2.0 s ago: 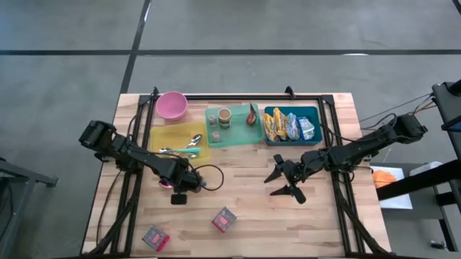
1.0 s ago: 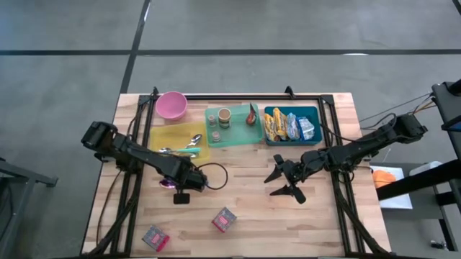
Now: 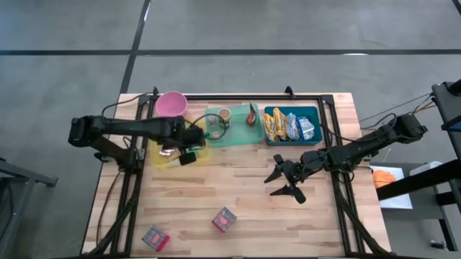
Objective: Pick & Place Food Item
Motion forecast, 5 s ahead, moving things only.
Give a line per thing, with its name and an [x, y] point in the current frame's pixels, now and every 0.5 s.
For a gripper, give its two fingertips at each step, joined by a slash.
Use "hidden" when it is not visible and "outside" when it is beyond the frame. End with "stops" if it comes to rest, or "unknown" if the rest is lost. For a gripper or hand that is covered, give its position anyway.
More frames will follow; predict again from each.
iridescent purple spoon: [181, 144] [181, 145] [181, 147] [182, 150] stops
robot's left gripper: [188, 141]/[188, 141] [181, 147]/[181, 147] [186, 145]/[186, 145] [187, 150]/[187, 150] [187, 150]/[187, 151] [185, 149]/[188, 154] [176, 146]/[181, 154] [182, 163]/[187, 173] [174, 192]/[175, 203] [150, 215]/[150, 228] [149, 235]/[148, 239]
robot's right gripper: [270, 195]/[264, 184] [270, 195]/[264, 184] [270, 195]/[264, 184] [270, 195]/[264, 184] [270, 195]/[264, 184] [270, 195]/[264, 184] [270, 195]/[264, 184] [270, 195]/[264, 184] [267, 200]/[262, 189] [265, 201]/[259, 190] [259, 205]/[253, 194]

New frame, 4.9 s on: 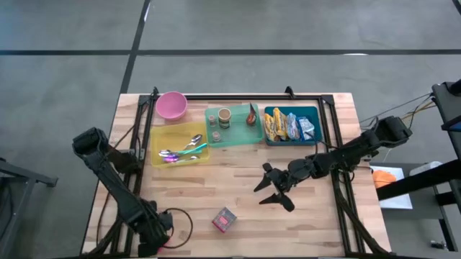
pink and grey carton: [156, 238] hidden hidden hidden hidden hidden hidden hidden [181, 209] stops
robot's left gripper: [150, 233]/[150, 238] [154, 235]/[154, 235] [164, 226]/[164, 226] [177, 208]/[177, 208] [180, 207]/[180, 208] [187, 212]/[185, 216] [186, 210]/[185, 215] [182, 205]/[181, 211] [180, 201]/[176, 213] [181, 197]/[174, 216] [183, 195]/[176, 212]

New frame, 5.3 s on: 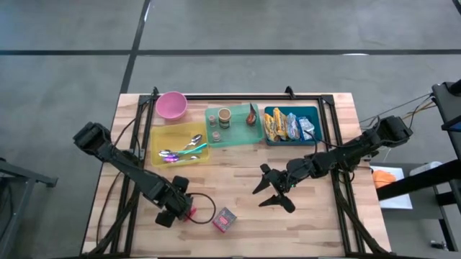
pink and grey carton: [182, 209] [184, 210] [185, 210] [186, 211] [187, 210] [188, 210] [189, 209] [193, 208] [198, 206] [203, 203] [209, 204]
robot's left gripper: [183, 197]/[176, 214] [184, 197]/[176, 214] [186, 200]/[177, 216] [186, 201]/[177, 217] [188, 200]/[179, 217] [189, 201]/[181, 218] [189, 203]/[183, 216] [194, 200]/[187, 216] [195, 201]/[189, 214] [202, 197]/[200, 211] [210, 197]/[211, 211]

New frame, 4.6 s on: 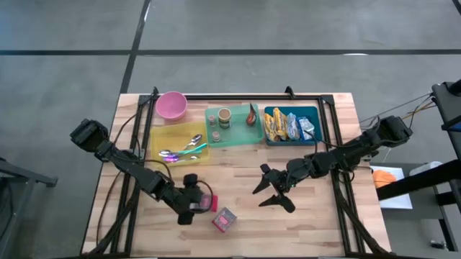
pink and grey carton: [204, 203] [210, 204] [216, 205] [219, 208] [219, 212] [219, 212] [220, 210] [220, 210] [221, 212] stops
robot's left gripper: [205, 196]/[203, 211] [211, 197]/[212, 211] [215, 198]/[217, 212] [219, 207]/[218, 220] [218, 209]/[217, 221] [217, 209]/[216, 221] [218, 208]/[217, 219] [220, 207]/[219, 219] [220, 209]/[219, 219] stops
robot's right gripper: [259, 206]/[253, 195] [259, 206]/[253, 195] [259, 206]/[253, 195] [259, 206]/[253, 195] [258, 205]/[252, 193] [254, 200]/[249, 188] [256, 206]/[250, 192] [257, 220]/[249, 207] [233, 215]/[229, 203] [224, 218]/[219, 206] [223, 218]/[218, 209]

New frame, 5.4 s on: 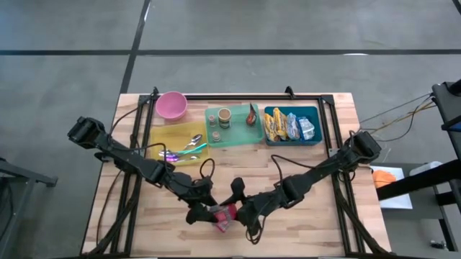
pink and grey carton: [223, 214] [230, 207] [237, 199] [243, 167] [249, 134] [250, 124] [249, 125] [249, 129] stops
robot's left gripper: [219, 210]/[217, 224] [222, 201]/[222, 214] [224, 193]/[226, 208] stops
robot's right gripper: [224, 216]/[220, 206] [230, 205]/[228, 194] [241, 208]/[238, 196] [247, 177]/[247, 165] [254, 138]/[254, 128] [253, 134]/[253, 124] [253, 132]/[252, 123] [250, 135]/[249, 128] [252, 138]/[251, 131] [251, 139]/[251, 128] [253, 136]/[253, 122]

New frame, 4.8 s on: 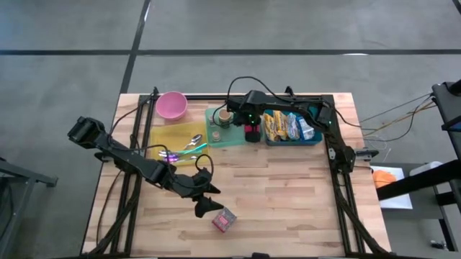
robot's left gripper: [220, 193]/[223, 208] [220, 193]/[223, 208] [220, 193]/[223, 208] [221, 192]/[223, 208] [220, 191]/[223, 207] [215, 192]/[223, 201] [212, 196]/[222, 203] [214, 198]/[226, 206] [216, 205]/[229, 217] [218, 210]/[230, 223] [218, 212]/[229, 227]
robot's right gripper: [253, 136]/[253, 121] [253, 136]/[253, 123] [254, 145]/[254, 137] [257, 169]/[257, 169] [243, 180]/[243, 180] [242, 180]/[242, 180] stops

